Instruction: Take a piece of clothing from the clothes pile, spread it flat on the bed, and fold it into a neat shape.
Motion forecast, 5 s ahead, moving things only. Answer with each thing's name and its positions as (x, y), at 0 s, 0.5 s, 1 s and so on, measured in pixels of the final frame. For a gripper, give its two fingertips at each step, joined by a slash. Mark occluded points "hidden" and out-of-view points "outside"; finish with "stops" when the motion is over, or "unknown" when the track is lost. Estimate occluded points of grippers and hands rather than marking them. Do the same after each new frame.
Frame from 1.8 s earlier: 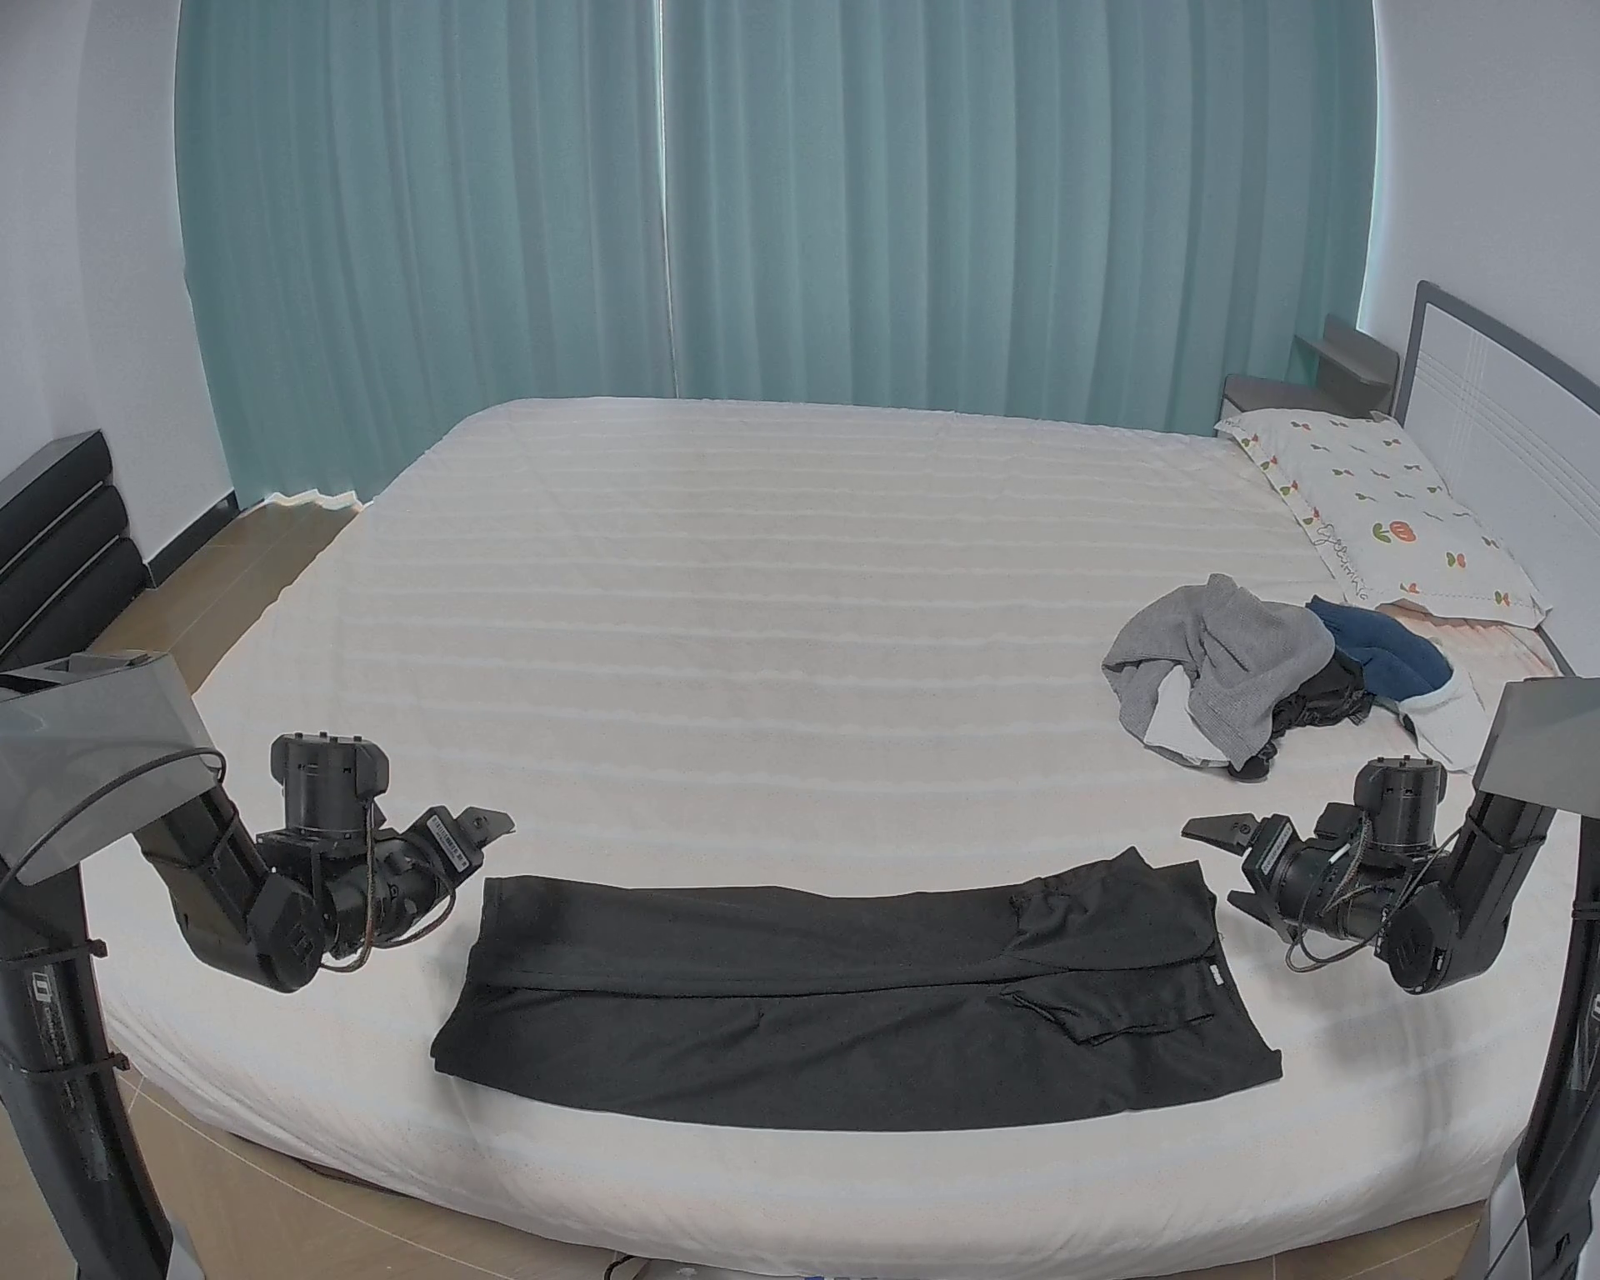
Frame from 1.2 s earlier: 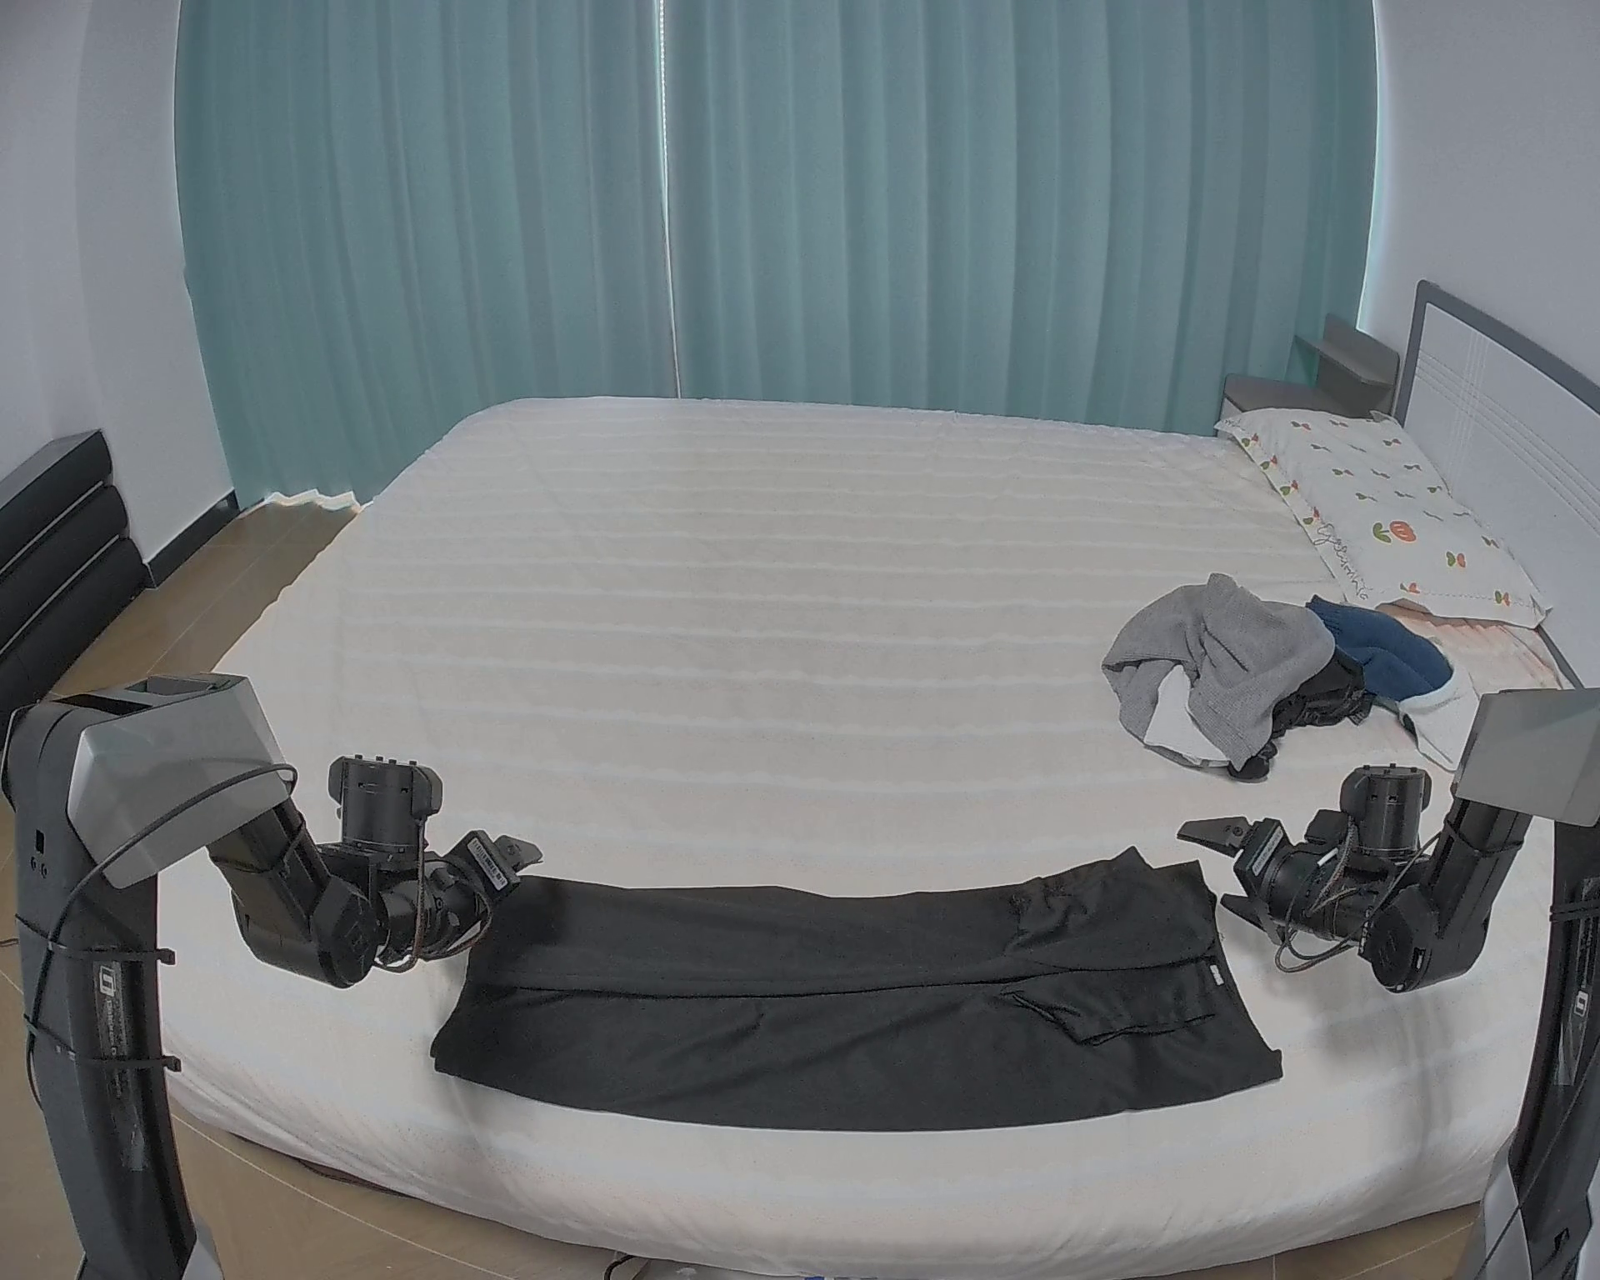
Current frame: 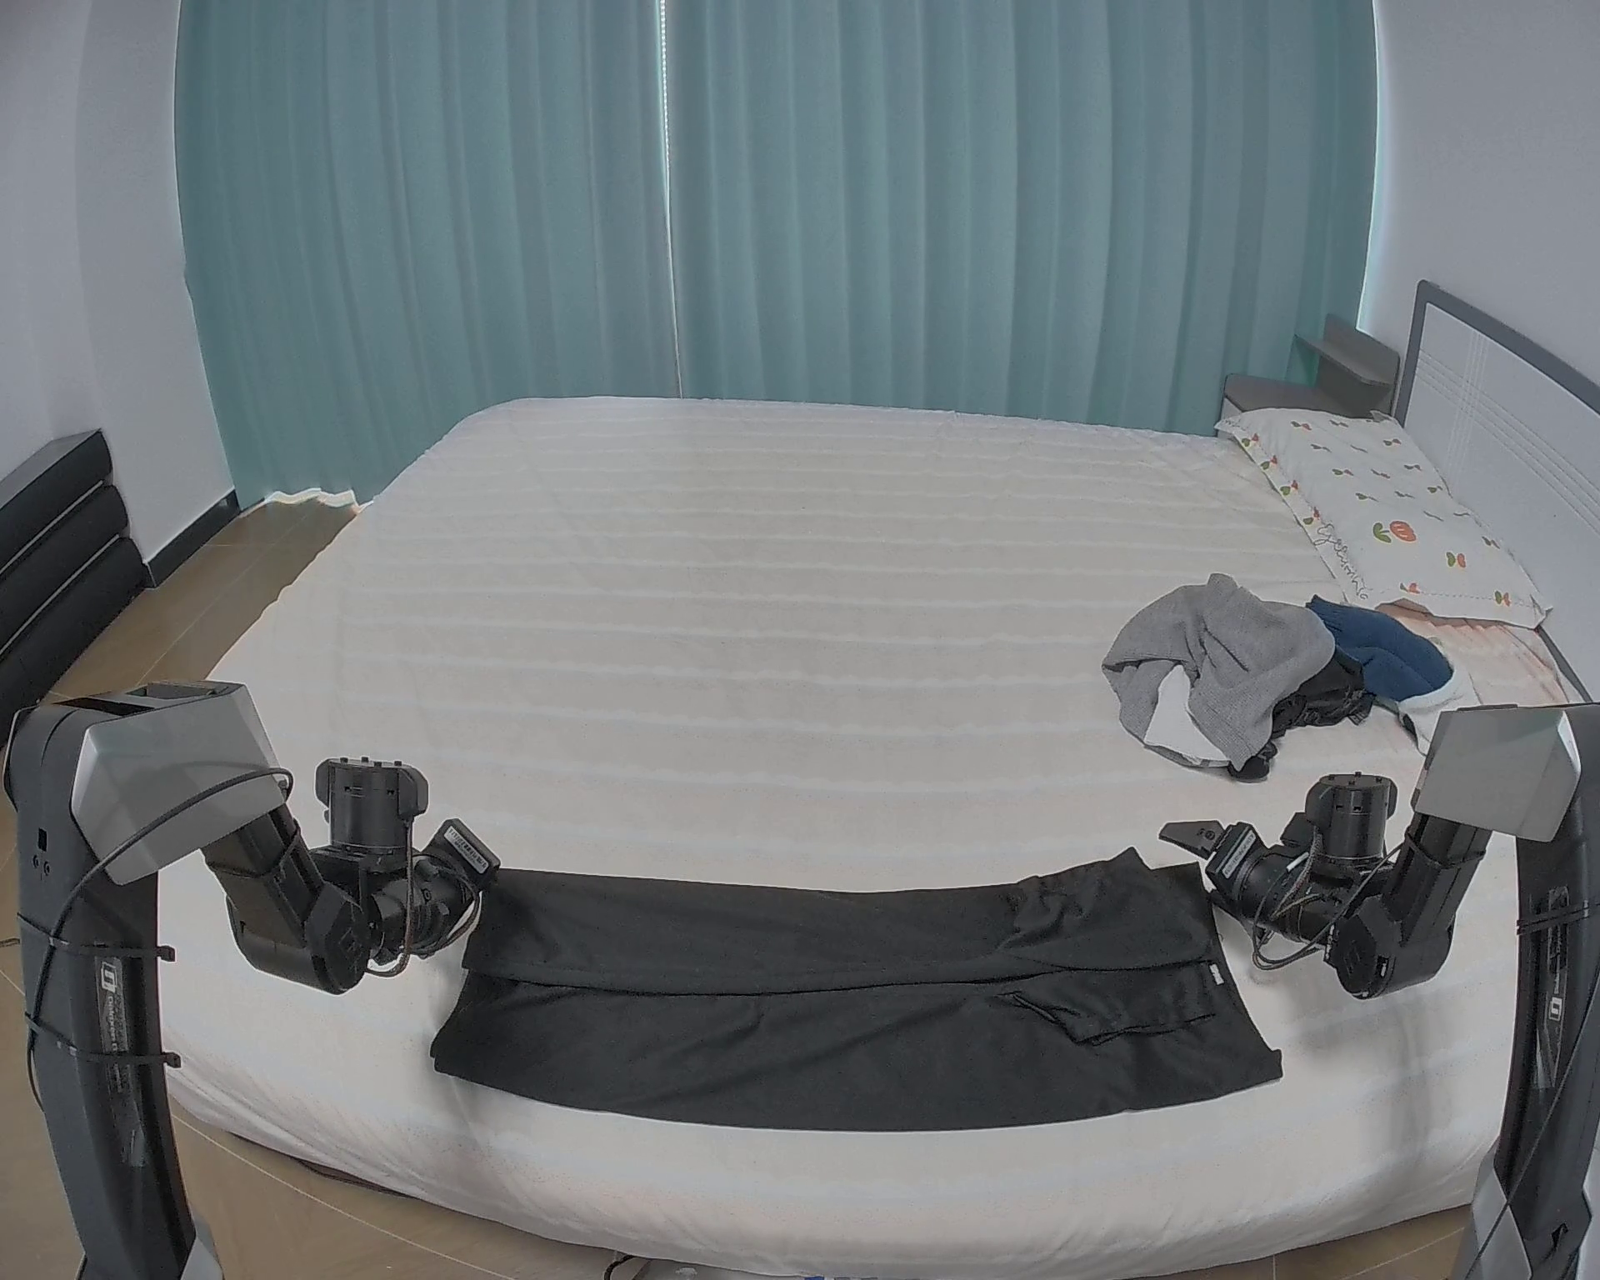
robot's left gripper: (480, 877)/(484, 873) (482, 882)/(485, 878) (455, 916)/(514, 845) stops
robot's right gripper: (1170, 822)/(1216, 884) (1169, 835)/(1217, 890) (1197, 860)/(1200, 864) (1187, 804)/(1234, 861) (1152, 831)/(1204, 879) (1158, 894)/(1174, 906) (1189, 919)/(1192, 921) (1177, 862)/(1231, 898) (1183, 869)/(1233, 932) (1118, 948)/(1172, 1017) (1106, 968)/(1164, 1033)

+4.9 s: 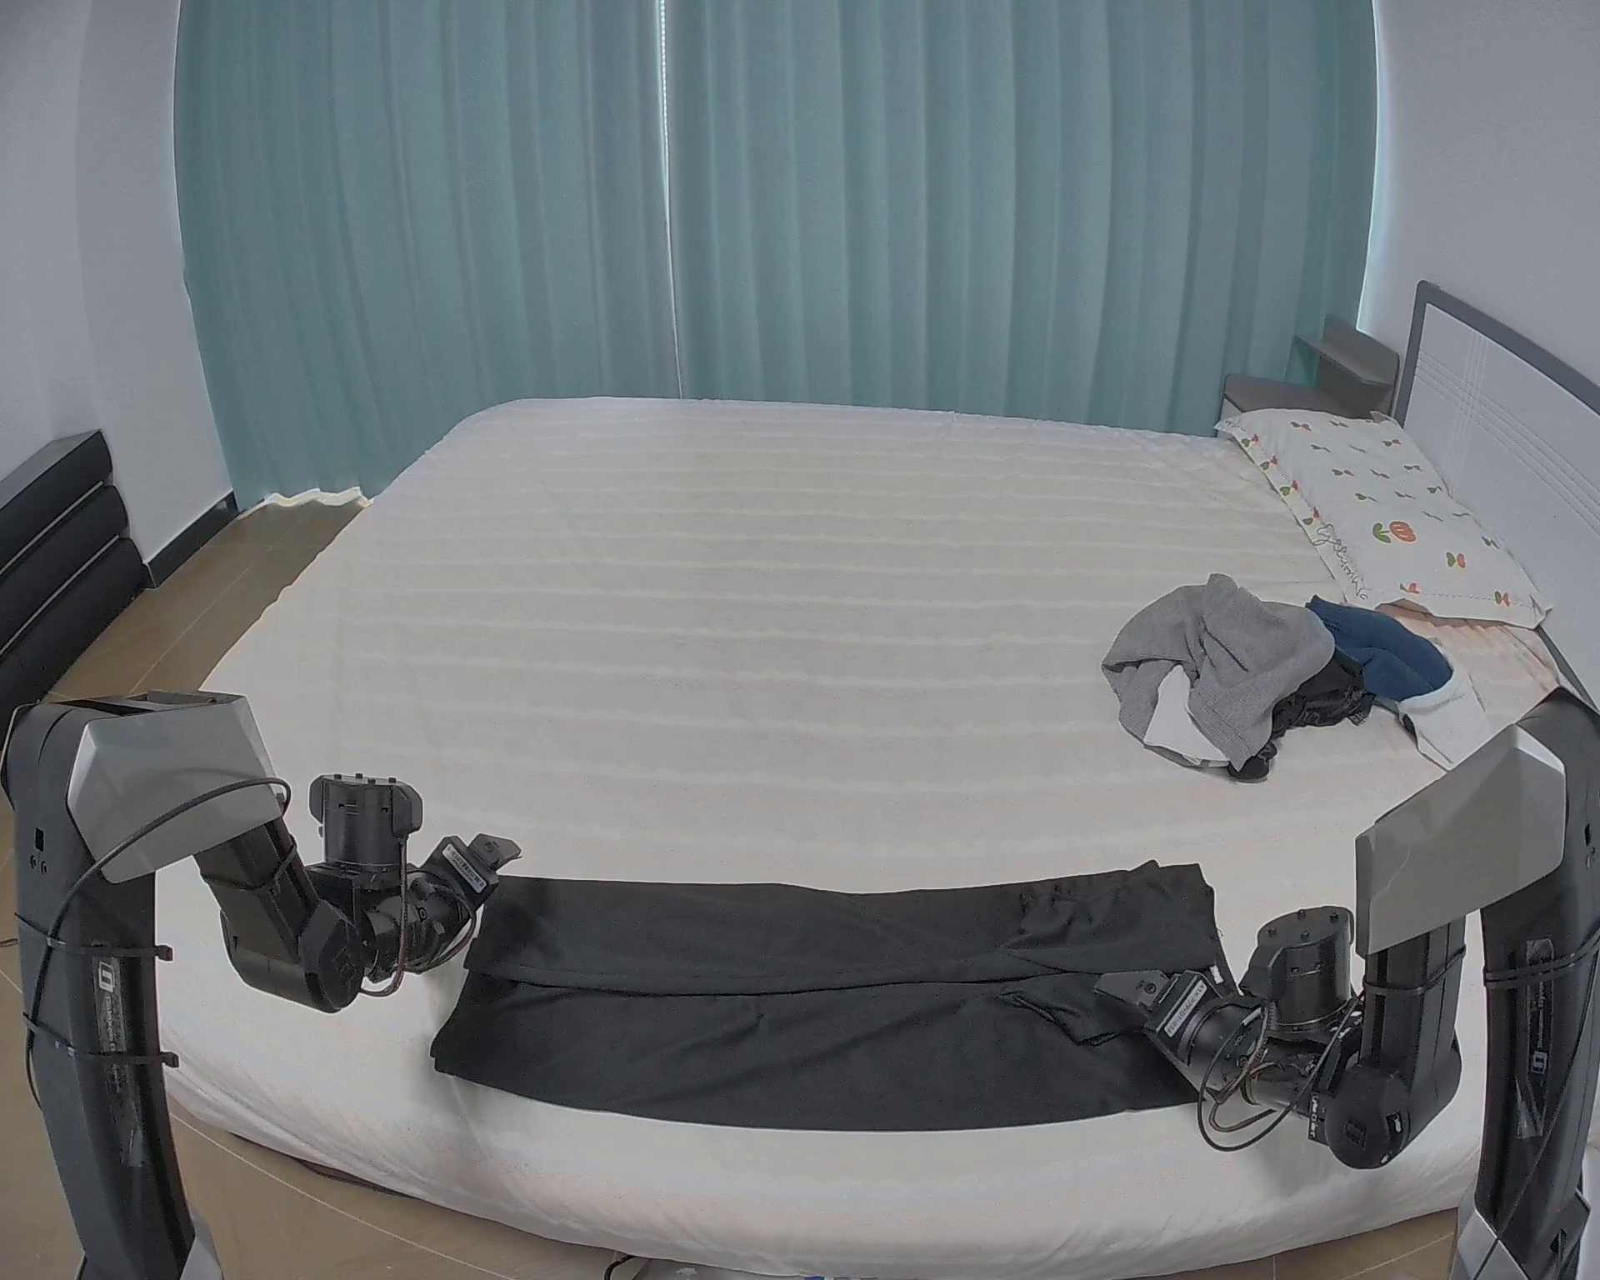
robot's right gripper: (1107, 972)/(1166, 1038) (1115, 971)/(1156, 1017) (1145, 996)/(1148, 999) (1124, 978)/(1170, 1029) (1158, 940)/(1212, 1011) (1161, 953)/(1200, 1002) (1196, 981)/(1199, 985) (1202, 978)/(1204, 982) (1218, 982)/(1221, 986) (1216, 1037)/(1220, 1040) (1190, 1004)/(1260, 1048)

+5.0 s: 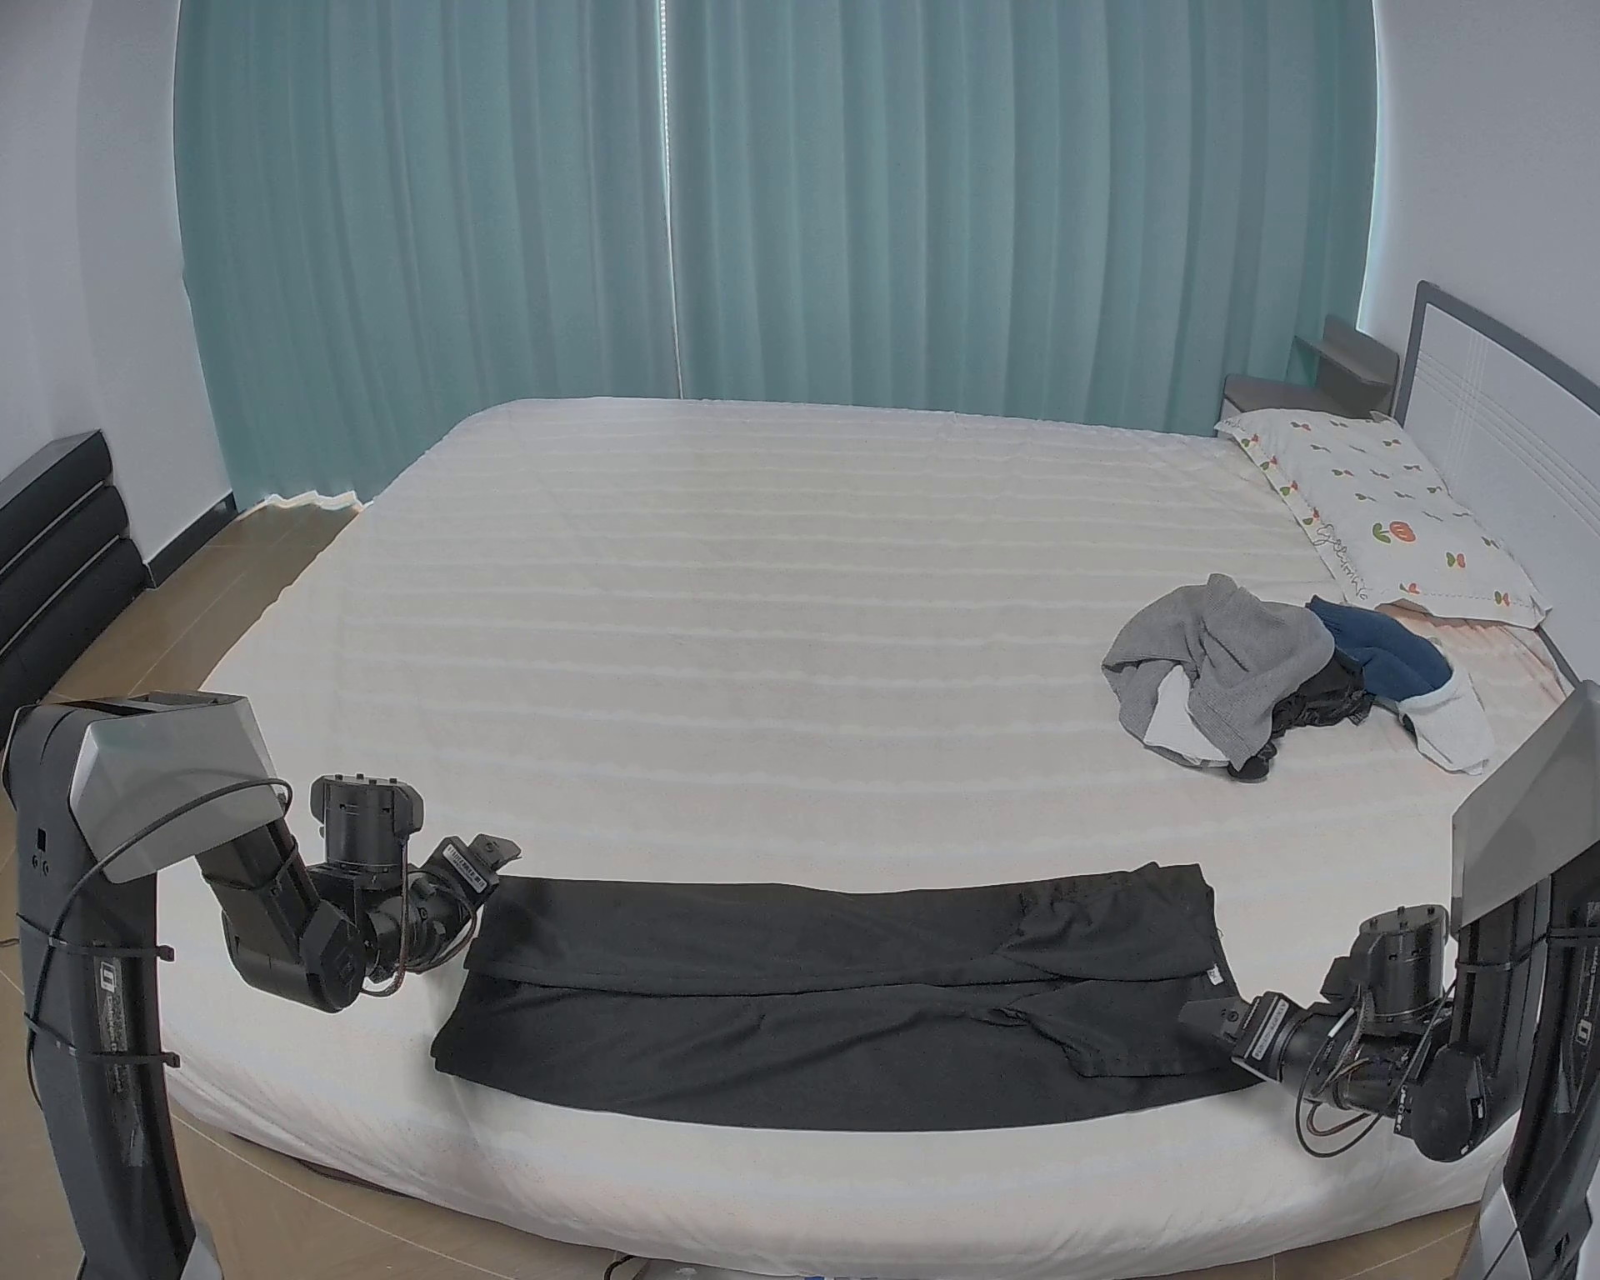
robot's left gripper: (453, 926)/(514, 853) (452, 925)/(513, 852) (451, 957)/(525, 896) (480, 962)/(493, 954) (464, 968)/(469, 965) (430, 977)/(512, 927) (435, 946)/(504, 880) stops
robot's right gripper: (1190, 1004)/(1260, 1048) (1211, 948)/(1259, 1011) (1246, 916)/(1288, 984) (1253, 912)/(1294, 981) (1253, 914)/(1293, 984) (1222, 889)/(1265, 955) (1159, 856)/(1210, 921) (1115, 811)/(1174, 871) (981, 814)/(1067, 845) (962, 860)/(1057, 865) (1007, 861)/(1012, 860)

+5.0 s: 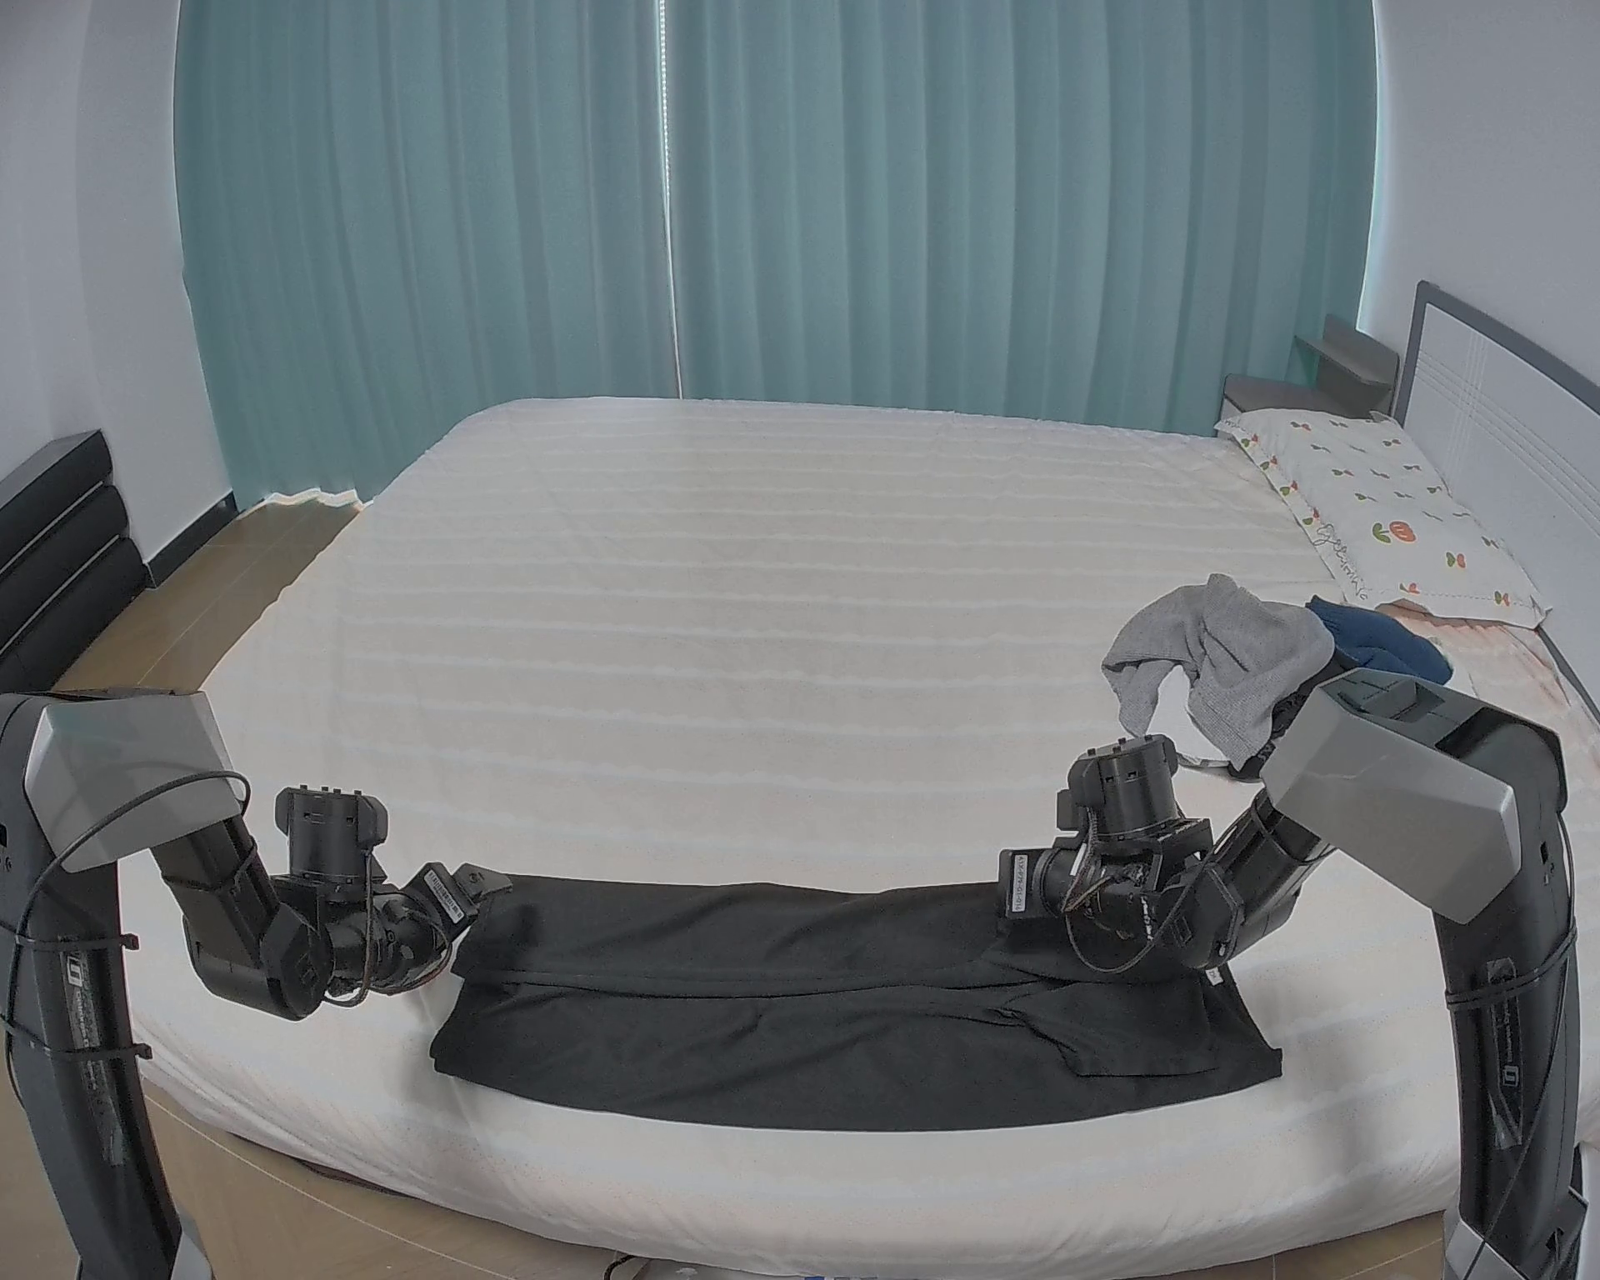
robot's left gripper: (436, 952)/(504, 886) (436, 952)/(504, 886) (436, 952)/(504, 887) (436, 953)/(504, 887) (437, 953)/(504, 888) (437, 953)/(505, 888) (437, 958)/(505, 893) (434, 985)/(511, 930) (431, 1042)/(518, 1001) (448, 1053)/(499, 1033) (445, 1072)/(451, 1070)
robot's right gripper: (1007, 861)/(1012, 860) (964, 854)/(1020, 853) (1021, 816)/(1110, 842) (1088, 842)/(1166, 878) (1119, 862)/(1133, 869) (1146, 858)/(1150, 861) (1118, 825)/(1187, 872) (1194, 885)/(1256, 942) (1238, 932)/(1282, 996) (1236, 949)/(1280, 1014) (1236, 955)/(1281, 1020)

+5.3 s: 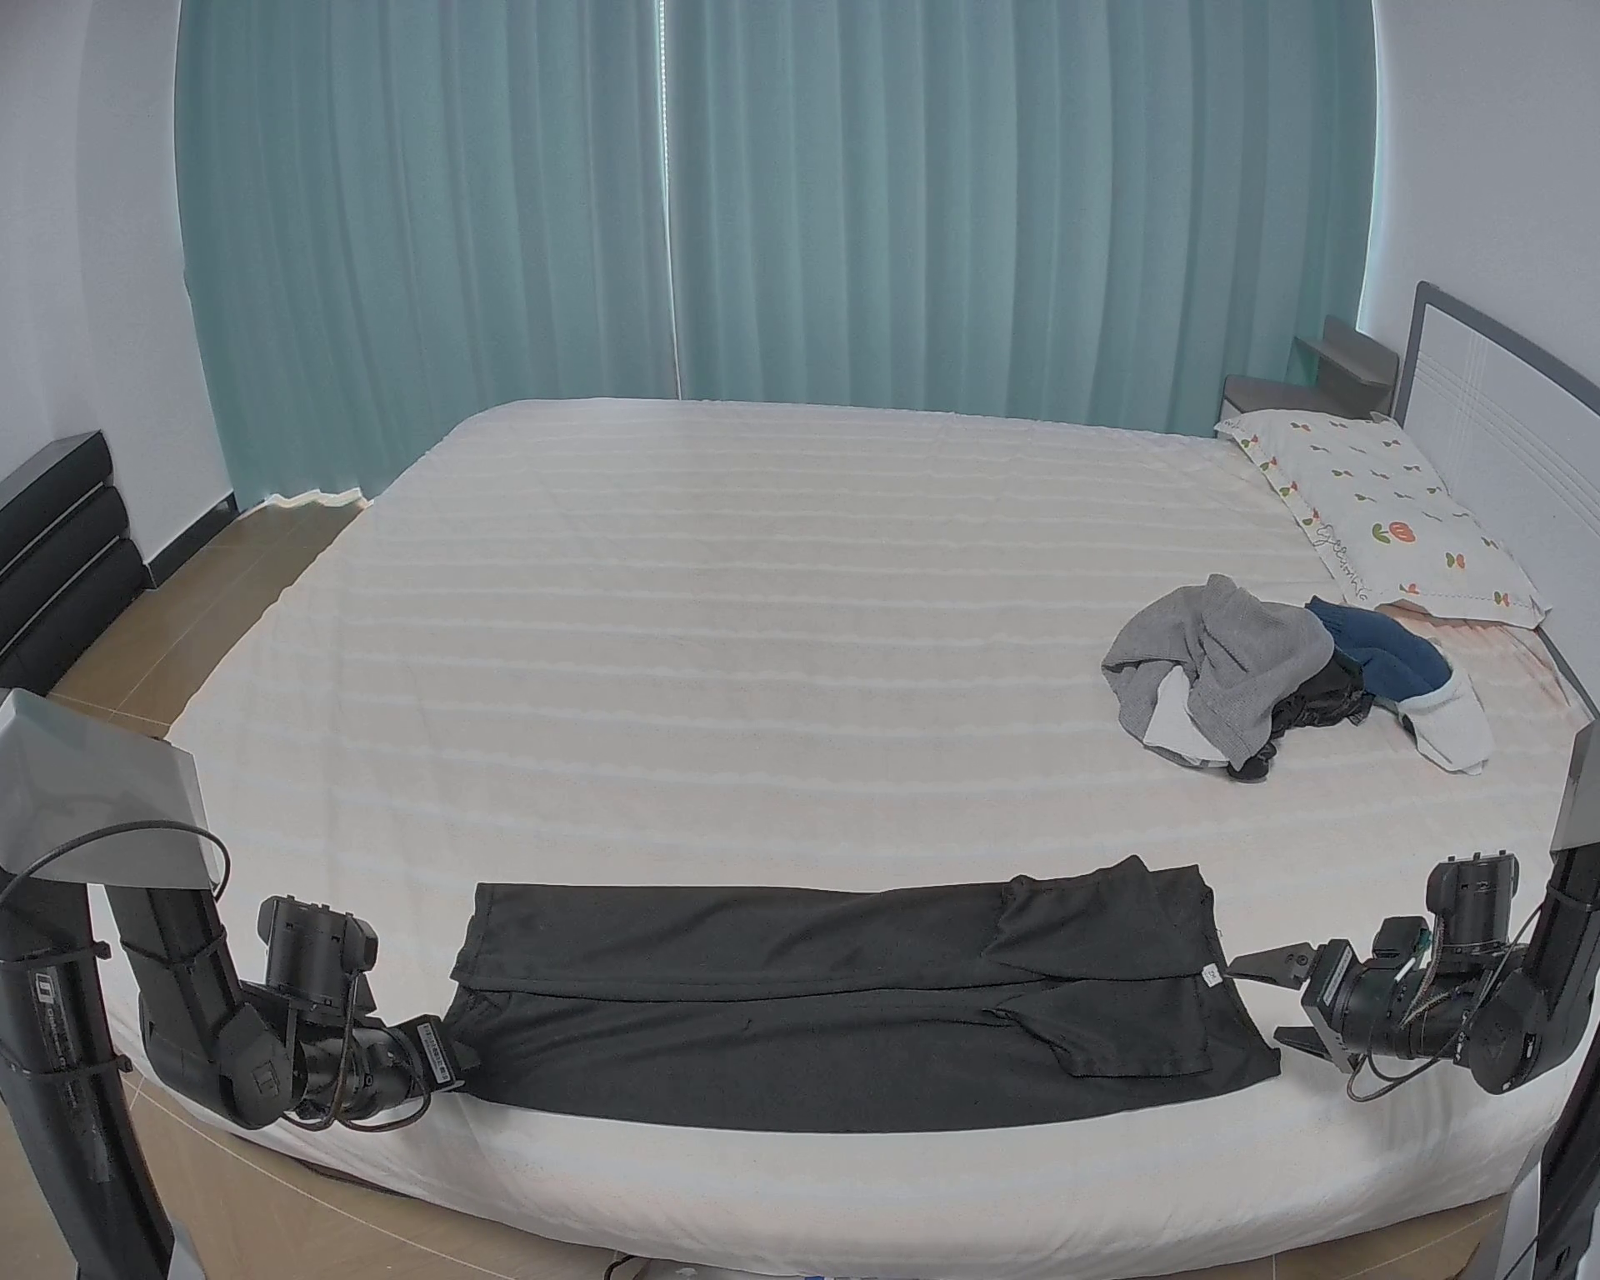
black trousers: (857, 1000) (857, 1000) (857, 1000) (857, 1000) (856, 1000) (855, 995) (855, 980) (855, 967) (850, 967) (841, 965) (837, 953)
robot's left gripper: (422, 1077)/(469, 1061) (408, 990)/(488, 936) (448, 959)/(533, 921) (466, 974)/(552, 940) (498, 970)/(515, 964) (498, 968)/(504, 965) (501, 951)/(507, 948) (503, 924)/(509, 920) (522, 916)/(527, 912) stops
robot's right gripper: (1236, 957)/(1281, 1021) (1232, 968)/(1277, 1032) (1222, 982)/(1268, 1040) (1216, 996)/(1262, 1051) stops

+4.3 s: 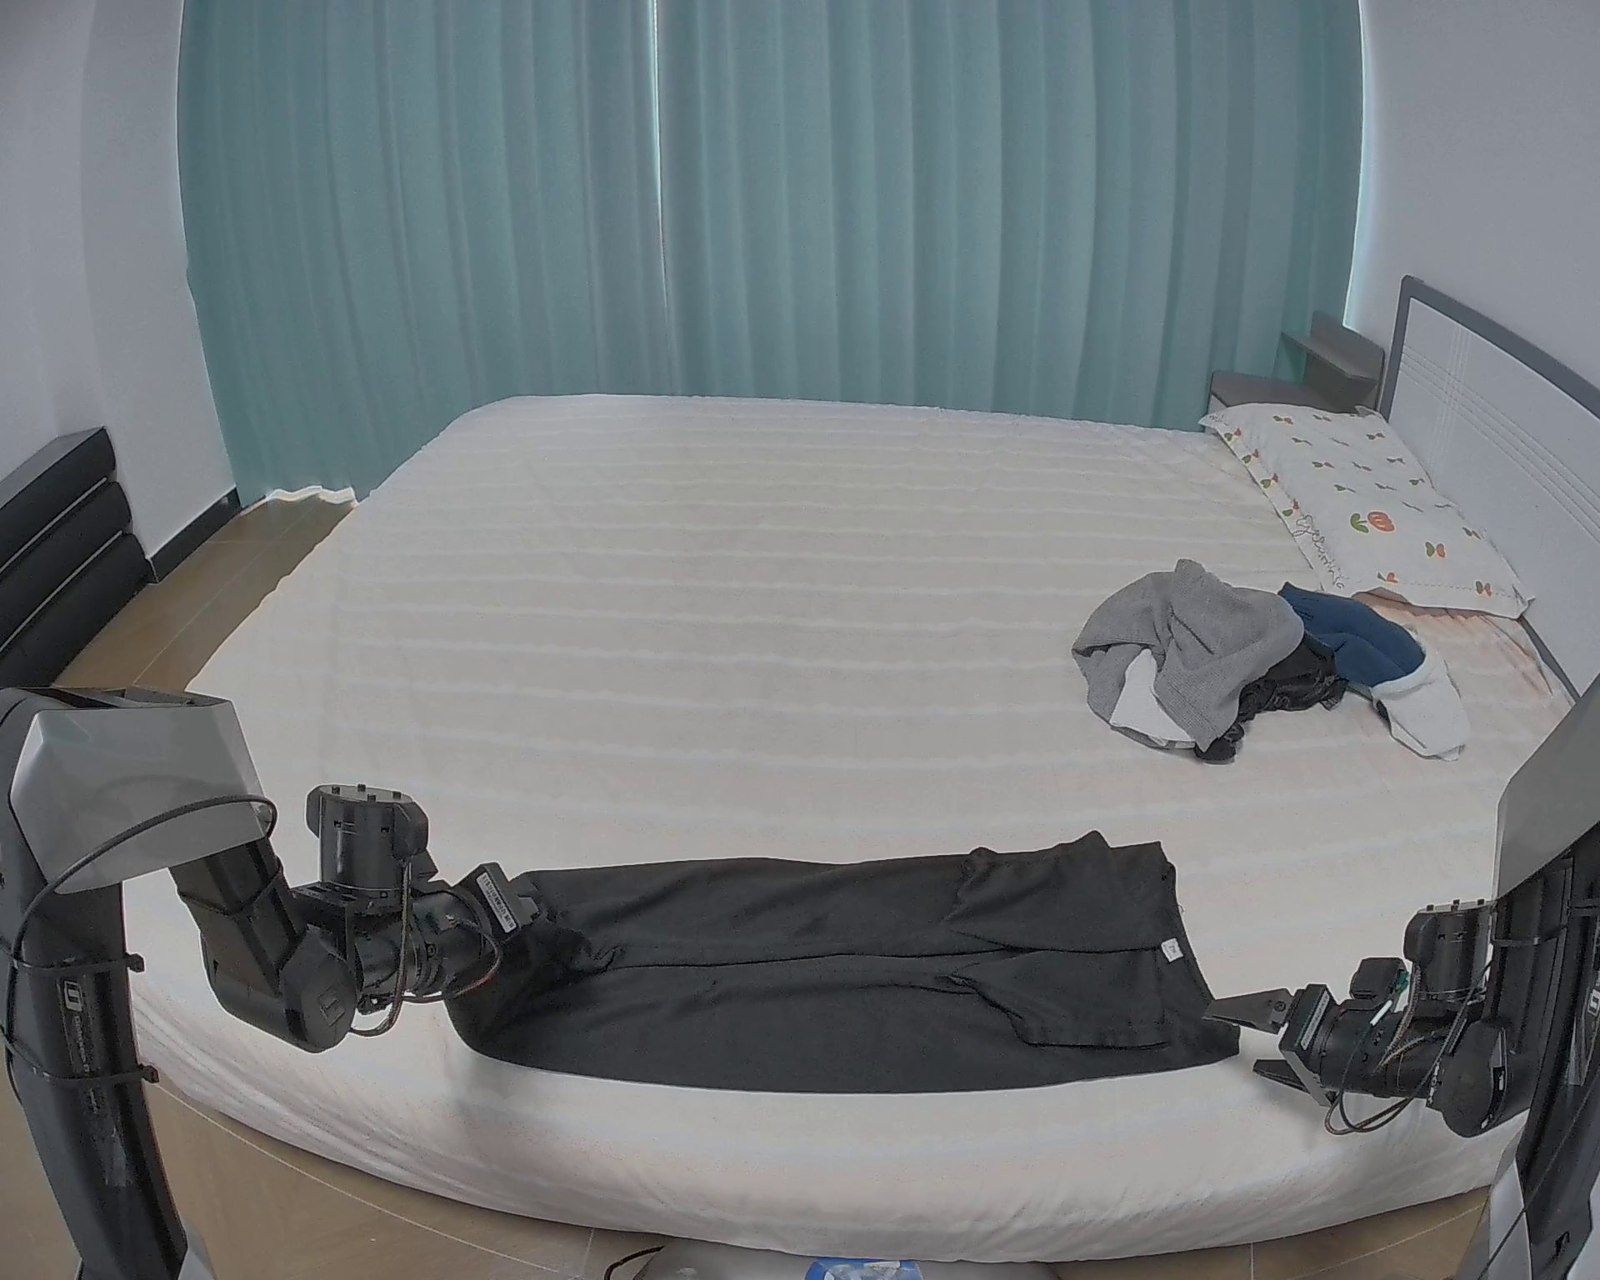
black trousers: (843, 970) (838, 958) (834, 945) (832, 940) (814, 942) (771, 948) (731, 954) (691, 961) (699, 962) (720, 961) (741, 960)
robot's left gripper: (522, 912)/(528, 908) (519, 912)/(524, 907) (515, 909)/(520, 905) (529, 909)/(535, 904) (575, 897)/(581, 892) (672, 860)/(680, 855) (766, 864)/(774, 859) (751, 904)/(843, 847) (647, 954)/(746, 879) (539, 966)/(605, 872) (501, 969)/(556, 871)

